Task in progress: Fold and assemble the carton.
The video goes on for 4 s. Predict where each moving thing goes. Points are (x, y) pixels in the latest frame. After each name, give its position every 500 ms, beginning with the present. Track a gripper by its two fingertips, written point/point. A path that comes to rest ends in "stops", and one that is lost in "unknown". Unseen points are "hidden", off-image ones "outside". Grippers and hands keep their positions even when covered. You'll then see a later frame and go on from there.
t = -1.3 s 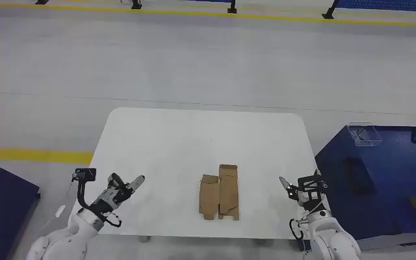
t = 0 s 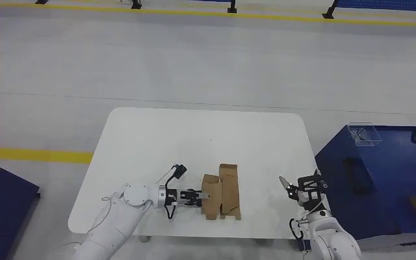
flat brown cardboard carton: (221, 192) (218, 188) (218, 186) (225, 190) (229, 193) (229, 192) (232, 187) (237, 181) (243, 175)
robot's left gripper: (206, 199)/(210, 196) (205, 190)/(205, 190) (202, 189)/(202, 189) (206, 193)/(206, 193) (213, 199)/(213, 199) (204, 193)/(202, 191) (181, 191)/(174, 181) stops
robot's right gripper: (278, 178)/(316, 171) (278, 178)/(316, 171) (277, 178)/(315, 171) (270, 185)/(263, 189) (239, 192)/(234, 196) (237, 192)/(237, 192) (245, 173)/(245, 173) (251, 169)/(251, 169) (251, 172)/(250, 173)

